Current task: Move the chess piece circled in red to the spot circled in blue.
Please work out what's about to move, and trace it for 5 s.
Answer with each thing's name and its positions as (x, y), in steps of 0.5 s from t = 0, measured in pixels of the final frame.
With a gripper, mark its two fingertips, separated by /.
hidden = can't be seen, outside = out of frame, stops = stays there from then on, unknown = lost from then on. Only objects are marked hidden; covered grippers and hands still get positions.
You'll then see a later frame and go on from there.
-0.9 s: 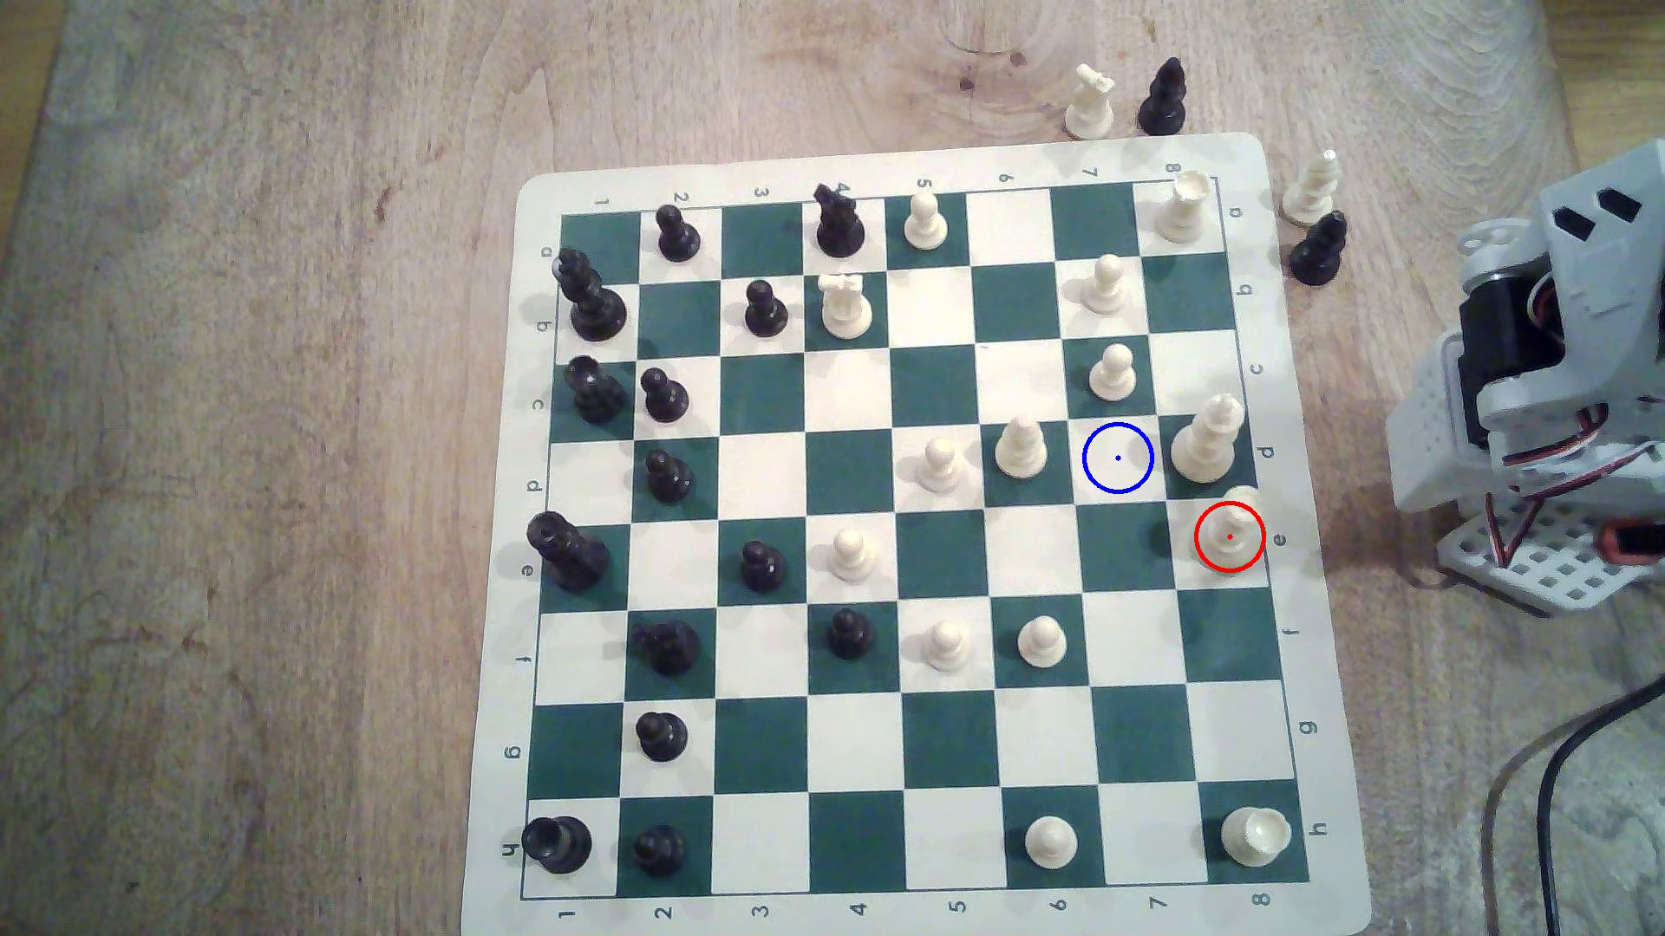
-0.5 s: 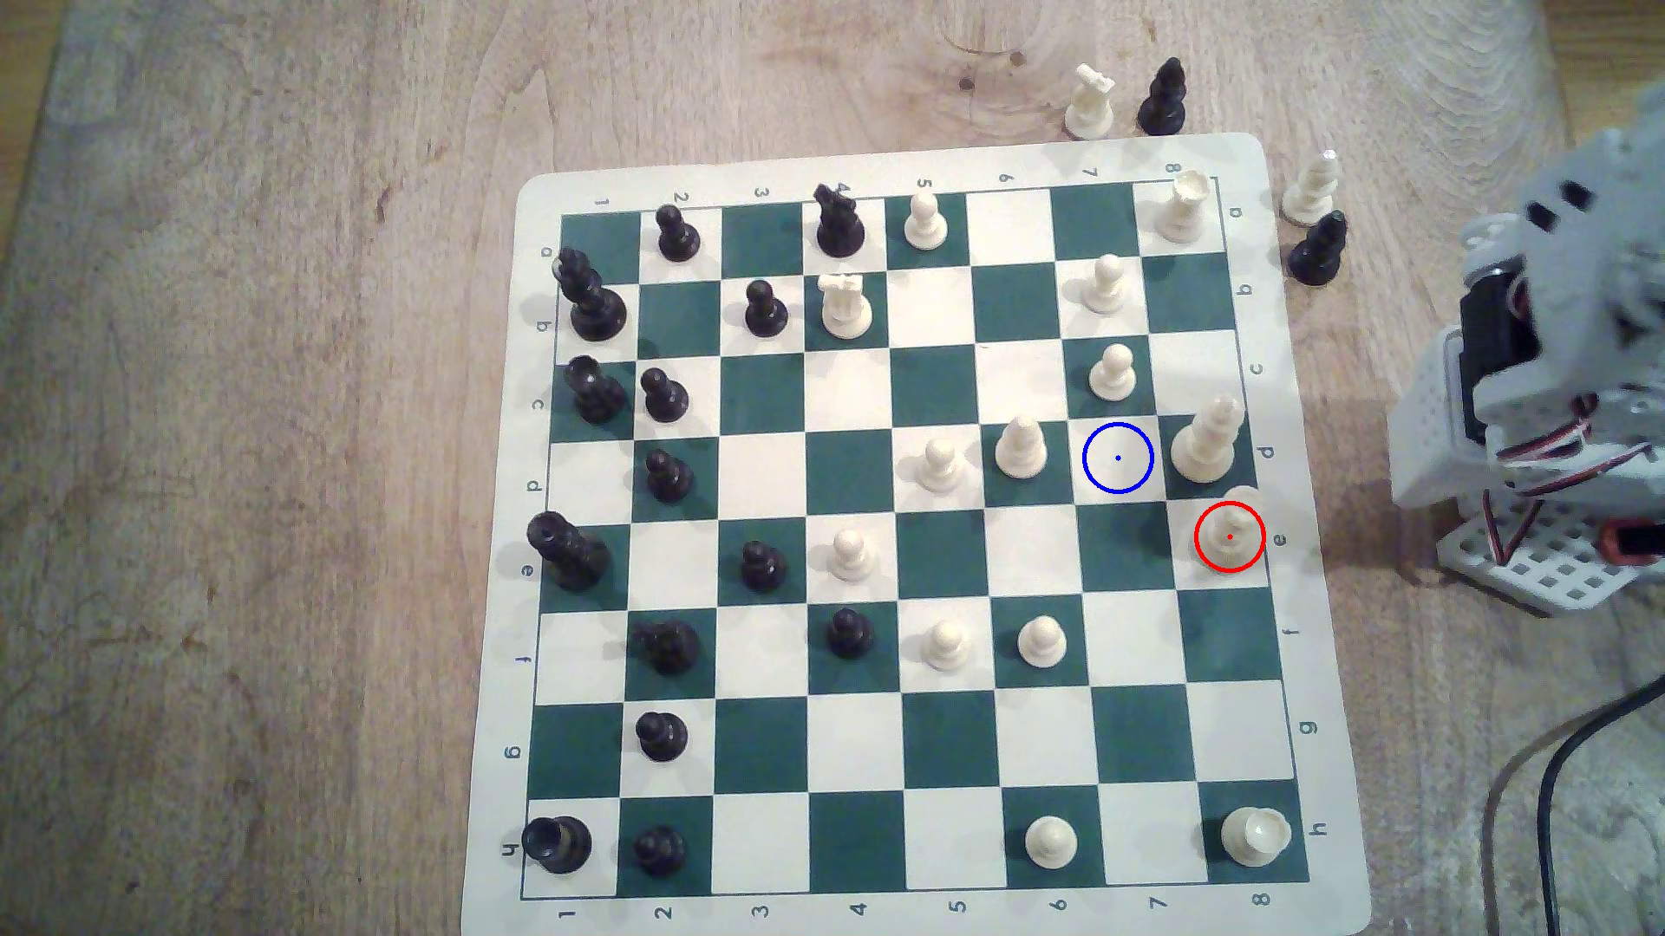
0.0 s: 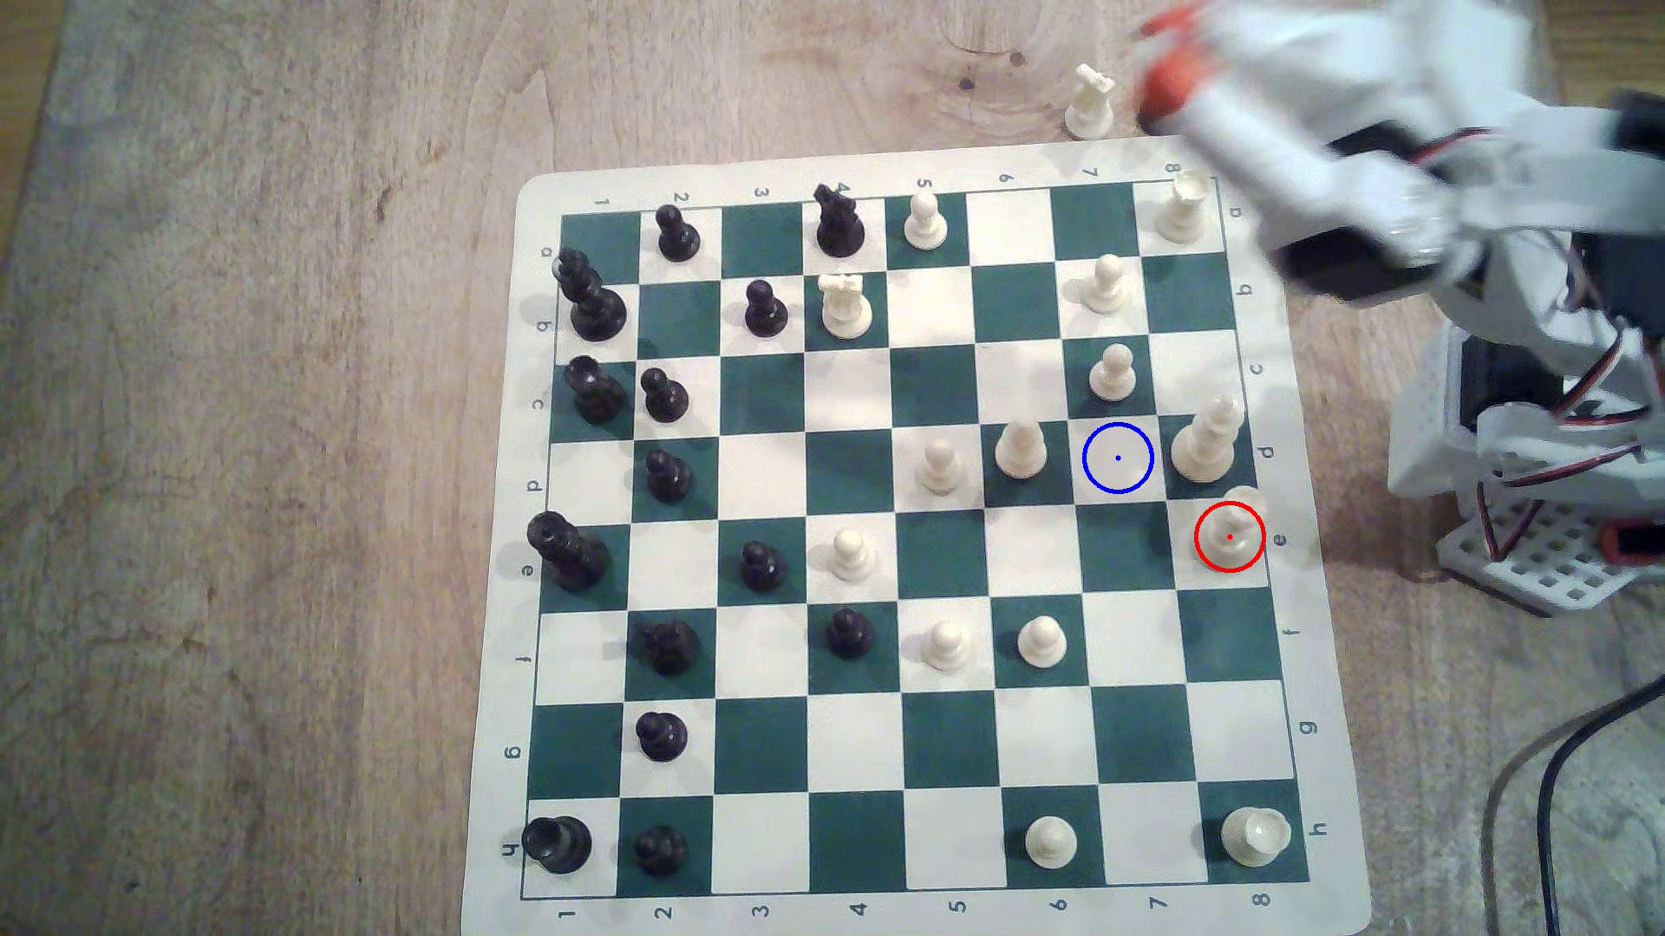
white chess king: (1236, 528) (1236, 528) (1236, 528) (1236, 528) (1236, 528) (1236, 528) (1236, 528) (1242, 514) (1249, 498) (1257, 481) (1195, 459)
gripper: (1118, 70)/(1118, 70) (1102, 306)/(1102, 295) (1193, 419)/(1187, 374) (1257, 457)/(1252, 413) (1248, 500)/(1236, 442) (1252, 519)/(1240, 466) (1246, 535)/(1233, 489) (1246, 537)/(1238, 508) (1269, 534)/(1261, 509) (1281, 497)/(1273, 470) (1185, 447)/(1181, 420)

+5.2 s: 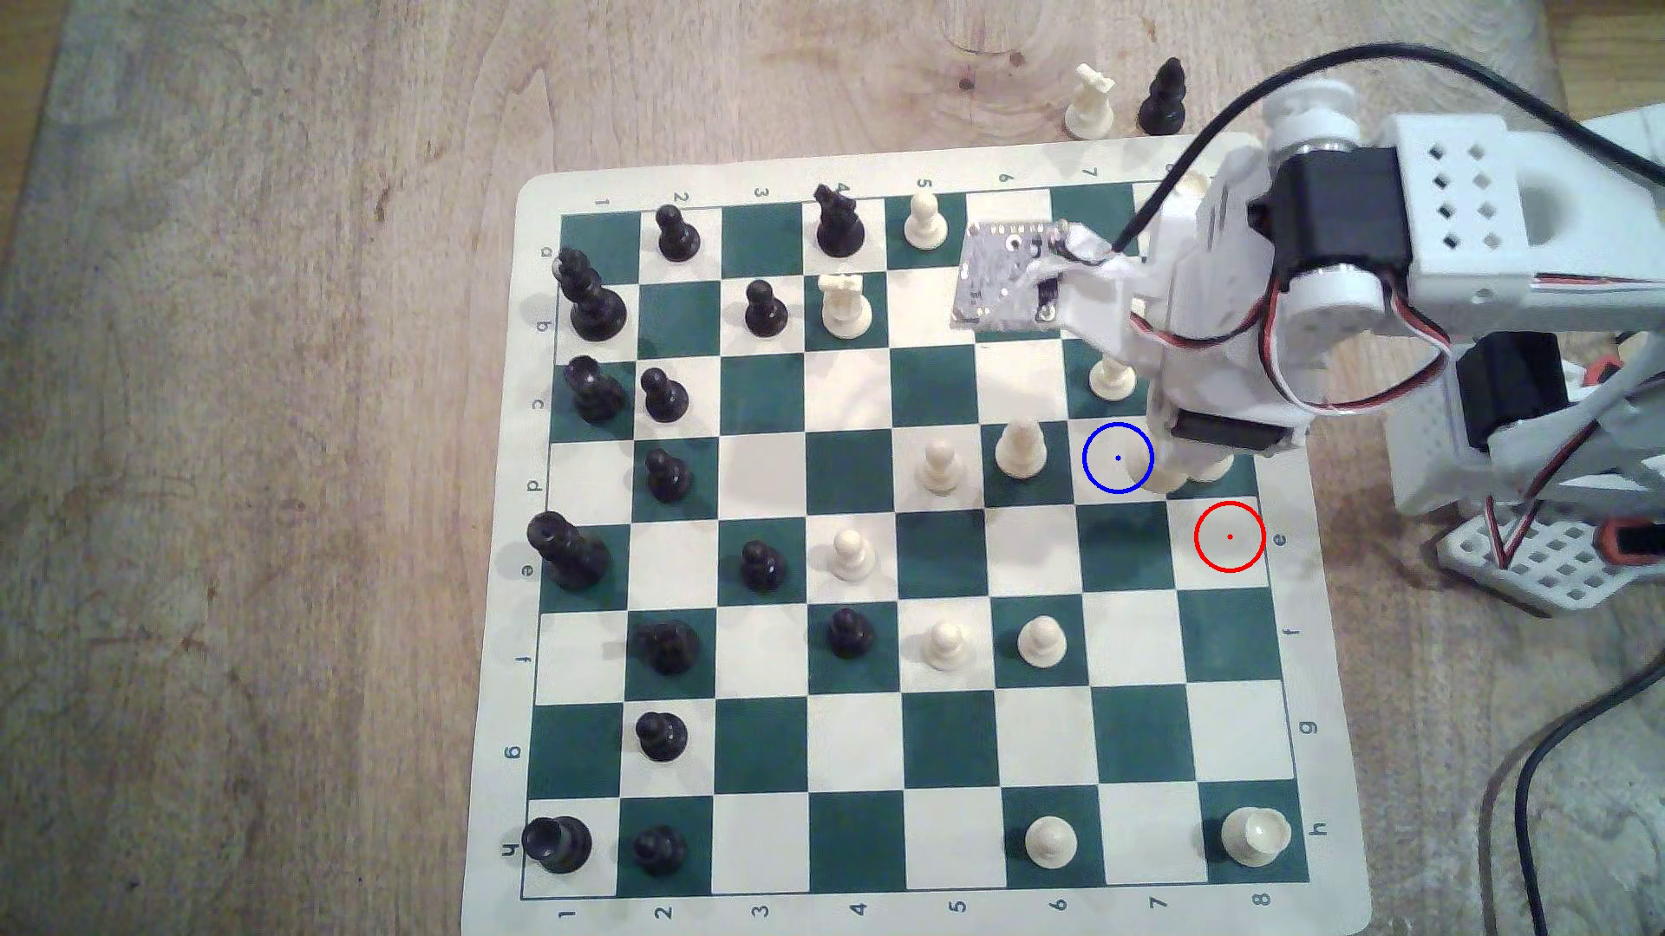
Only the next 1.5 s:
white chess king: (1171, 450) (1132, 442) stops
gripper: (1178, 449)/(1175, 423) (1139, 440)/(1138, 416) (1126, 430)/(1126, 407) (1119, 441)/(1118, 417)

